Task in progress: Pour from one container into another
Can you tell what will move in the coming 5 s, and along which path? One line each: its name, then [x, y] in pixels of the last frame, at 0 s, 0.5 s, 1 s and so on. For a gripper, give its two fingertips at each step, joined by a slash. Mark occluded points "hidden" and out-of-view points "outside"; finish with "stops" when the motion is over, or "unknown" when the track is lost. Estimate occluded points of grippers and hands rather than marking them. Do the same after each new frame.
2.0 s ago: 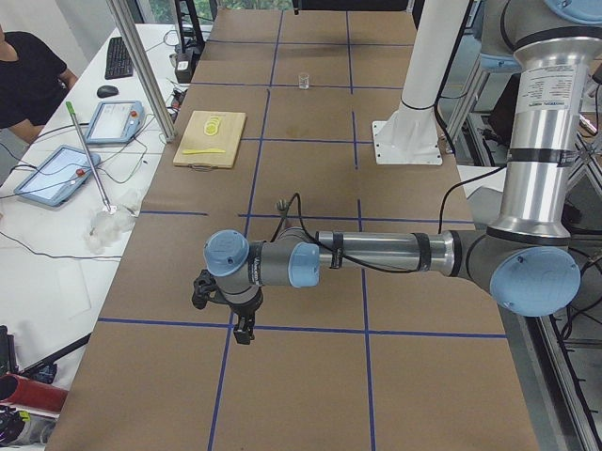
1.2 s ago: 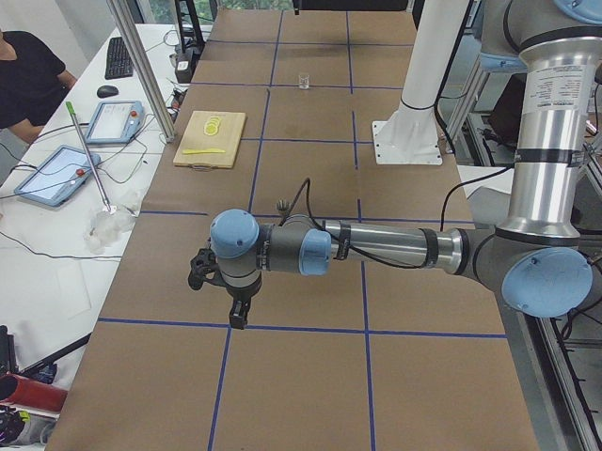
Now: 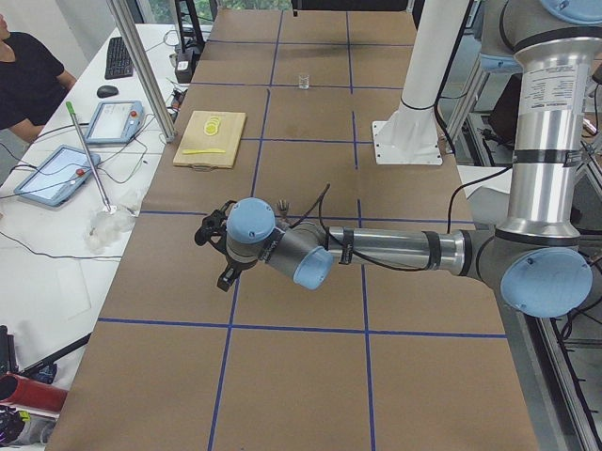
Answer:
robot's left gripper: [228, 282]/[248, 255] [205, 264]/[230, 242] [203, 251]/[224, 231] [226, 244]/[241, 222] [257, 228]/[267, 205] [276, 223]/[283, 200] [287, 218]/[293, 197] [291, 218]/[297, 198] [289, 221]/[295, 202] [288, 226]/[293, 206] [287, 228]/[292, 208]

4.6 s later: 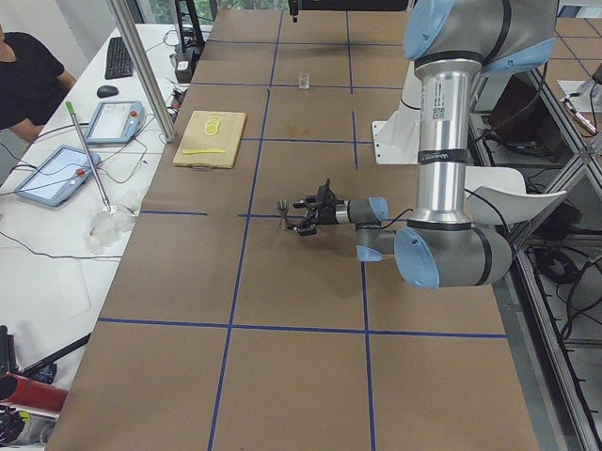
steel jigger: [283, 214] [283, 214] [283, 214] [283, 214] [283, 214] [283, 214] [281, 208] [278, 196] [277, 190] stops
robot's left gripper: [288, 227]/[293, 208] [287, 228]/[292, 208] [285, 228]/[290, 209] [279, 231]/[283, 211] [276, 227]/[279, 210] [275, 222]/[276, 216] [274, 216]/[275, 212] [270, 201]/[272, 197] [270, 195]/[272, 191] stops
robot's right gripper: [295, 24]/[292, 18] [295, 24]/[292, 18] [295, 24]/[292, 18] [294, 24]/[292, 17] [294, 24]/[291, 17] [294, 24]/[291, 17] [293, 23]/[290, 17] [290, 23]/[287, 17] [288, 31]/[286, 26] [290, 45]/[289, 41] [301, 64]/[300, 57]

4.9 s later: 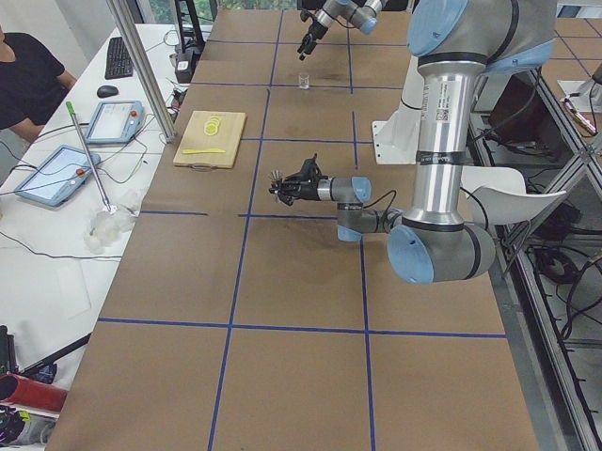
robot's right gripper: [299, 60]/[298, 53] [311, 72]/[308, 62] [311, 80]/[310, 70] [309, 83]/[309, 73] [309, 85]/[309, 74] [307, 86]/[307, 75] [304, 88]/[305, 77] [301, 88]/[302, 79] [299, 87]/[300, 81] [295, 86]/[295, 81] [292, 88]/[292, 82]

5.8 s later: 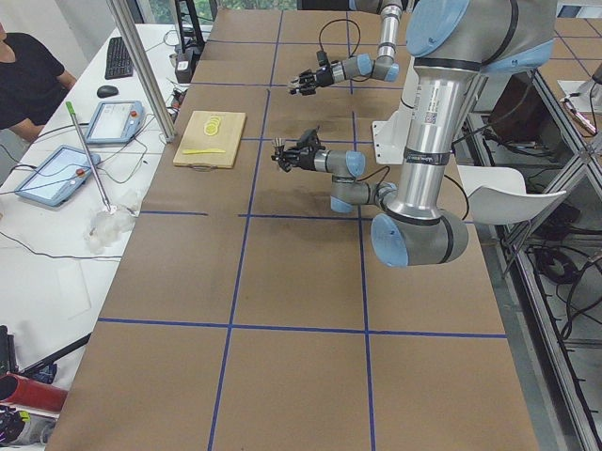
steel jigger: [279, 152] [289, 136] [298, 122] [305, 117] stops
small clear glass cup: [293, 86] [298, 83] [302, 81] [304, 82] [307, 83] stops
robot's left gripper: [272, 159]/[275, 156] [284, 142]/[287, 140] [293, 127]/[297, 125] [302, 119]/[306, 117] stops
robot's right gripper: [289, 91]/[288, 85] [294, 87]/[293, 79] [299, 87]/[296, 79] [300, 89]/[297, 81] [302, 89]/[299, 81] [305, 90]/[301, 81] stops

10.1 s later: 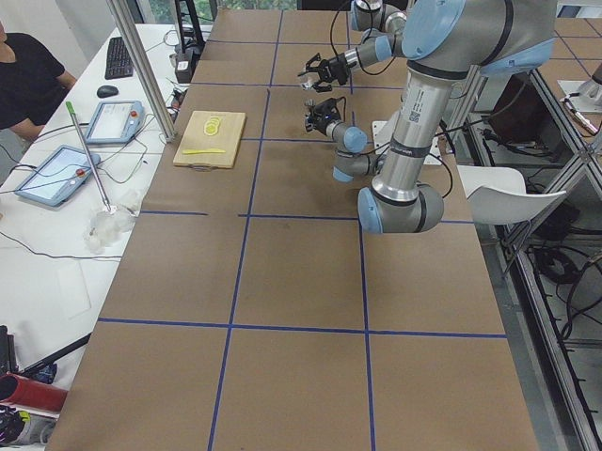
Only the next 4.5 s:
steel jigger: [309, 113] [309, 113] [309, 113] [309, 113] [304, 113] [299, 114] [291, 129] [282, 157] [275, 188] [277, 223]
small clear glass cup: [307, 82] [307, 81] [307, 81] [307, 80] [307, 77] [307, 74] [307, 71] [306, 68] stops
robot's left gripper: [307, 117]/[311, 115] [307, 117]/[311, 114] [307, 116]/[311, 114] [306, 115]/[310, 113] [304, 115]/[308, 113] [297, 117]/[301, 114] [283, 127]/[286, 124] [269, 150]/[272, 147] [267, 194]/[269, 190] [268, 228]/[270, 224]
robot's right gripper: [301, 87]/[296, 75] [301, 87]/[296, 75] [302, 87]/[297, 75] [302, 88]/[298, 76] [303, 87]/[300, 77] [303, 82]/[301, 75] [302, 76]/[301, 69] stops

